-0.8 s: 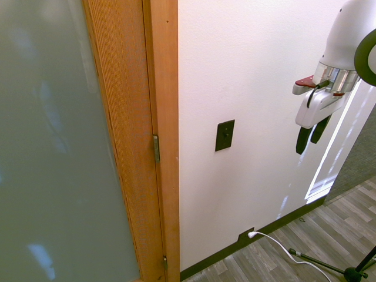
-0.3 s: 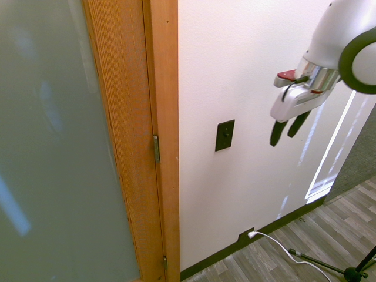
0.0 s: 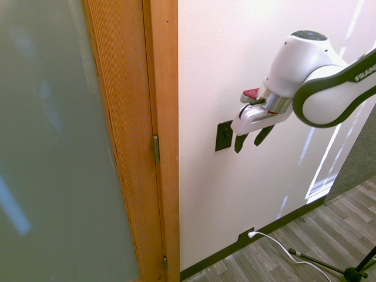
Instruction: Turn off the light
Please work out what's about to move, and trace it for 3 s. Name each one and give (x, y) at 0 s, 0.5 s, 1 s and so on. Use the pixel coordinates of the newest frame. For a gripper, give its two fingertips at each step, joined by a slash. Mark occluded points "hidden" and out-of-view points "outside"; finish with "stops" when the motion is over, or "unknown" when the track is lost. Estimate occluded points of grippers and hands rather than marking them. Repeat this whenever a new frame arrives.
robot gripper: (237, 153)/(256, 145) (222, 148)/(243, 142) (217, 143)/(238, 137) (224, 139)/(233, 136) (226, 137)/(230, 136) (227, 144)/(231, 143) (228, 150)/(231, 149)

